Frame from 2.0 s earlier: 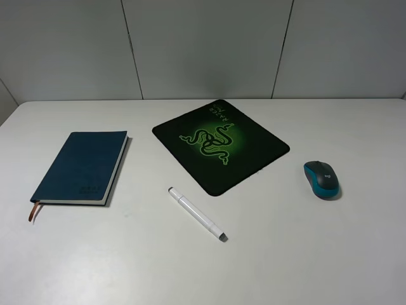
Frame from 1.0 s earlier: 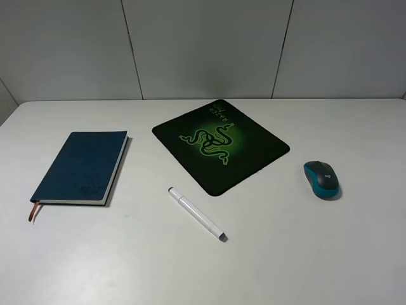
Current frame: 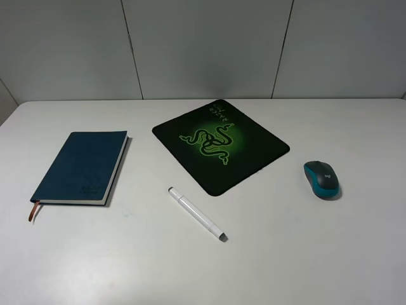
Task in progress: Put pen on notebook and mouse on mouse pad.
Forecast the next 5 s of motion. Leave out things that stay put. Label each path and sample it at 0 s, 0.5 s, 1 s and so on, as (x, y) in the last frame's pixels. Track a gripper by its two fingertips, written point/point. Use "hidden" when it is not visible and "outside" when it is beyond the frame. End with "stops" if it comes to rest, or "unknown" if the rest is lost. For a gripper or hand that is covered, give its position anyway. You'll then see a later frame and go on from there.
white marker pen: (198, 214) (198, 214) (198, 214) (198, 214) (198, 214) (198, 214) (198, 214) (198, 214) (196, 216) (192, 218) (180, 210)
left gripper: outside (5, 181)/(43, 178) (50, 197)/(116, 191) (95, 210)/(159, 202) (133, 217)/(194, 206) (151, 225)/(209, 212) (161, 229)/(215, 214) (161, 234)/(213, 218) (179, 227)/(205, 218) (187, 223)/(198, 218) (174, 215)/(187, 212)

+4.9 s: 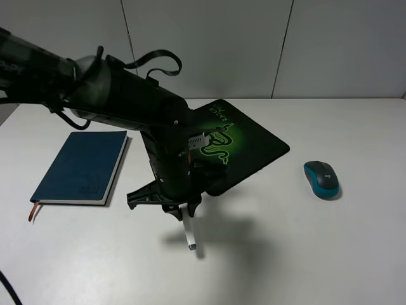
white marker pen: (185, 215) (150, 184) (109, 177) (72, 165) (46, 148) (43, 141) (62, 152) (76, 159) (82, 162) (84, 163) (87, 163)
left gripper: (180, 220)/(192, 217) (144, 188)/(158, 187) (104, 176)/(117, 179) (67, 162)/(80, 165) (41, 147)/(54, 149) (38, 139)/(51, 142) (57, 150)/(68, 153) (71, 159)/(81, 160) (77, 162)/(87, 164) (63, 158)/(99, 164) (45, 146)/(94, 155)

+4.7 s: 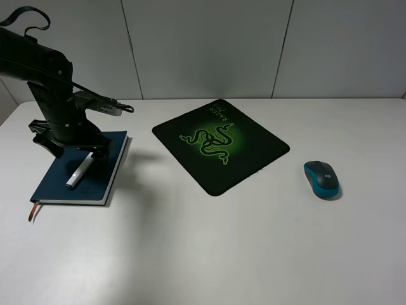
left gripper: (58, 158)/(103, 165) (34, 137)/(87, 147) (11, 117)/(54, 131) outside outside outside outside outside outside outside outside

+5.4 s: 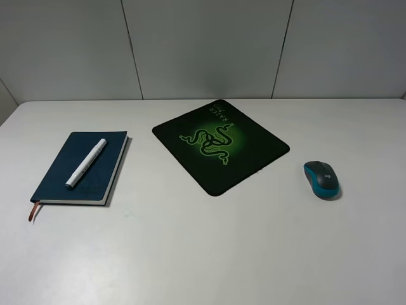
teal and gray computer mouse: (322, 180) (322, 180) (322, 180) (322, 180) (322, 180) (322, 180) (322, 180) (322, 180) (321, 178) (323, 174) (330, 165)
right gripper: outside outside (379, 135)/(405, 126) (340, 156)/(394, 148) (315, 166)/(364, 162) (305, 177)/(350, 174) (300, 185)/(342, 183) (299, 189)/(341, 185) (308, 188)/(334, 182) (309, 182)/(336, 176) (315, 174)/(344, 168)

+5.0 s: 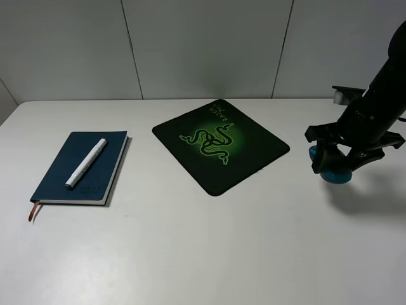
teal and gray computer mouse: (331, 164) (318, 157) (286, 152) (254, 141) (232, 133) (223, 135) (222, 135) stops
right gripper: (315, 173)/(344, 167) (301, 166)/(333, 160) (271, 161)/(302, 155) (240, 151)/(268, 144) (219, 142)/(244, 135) (211, 144)/(235, 137) (210, 144)/(234, 137) (203, 144)/(240, 135) (206, 126)/(243, 119) (214, 102)/(256, 94) (259, 136)/(305, 121)

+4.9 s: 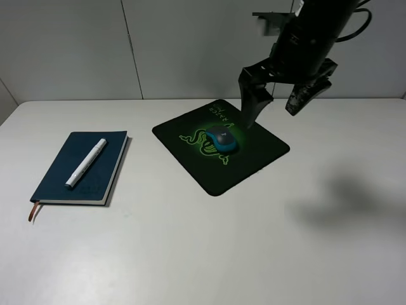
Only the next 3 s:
right gripper: (247, 127)/(291, 114) (298, 165)/(348, 144) (345, 200)/(402, 175) outside outside outside outside

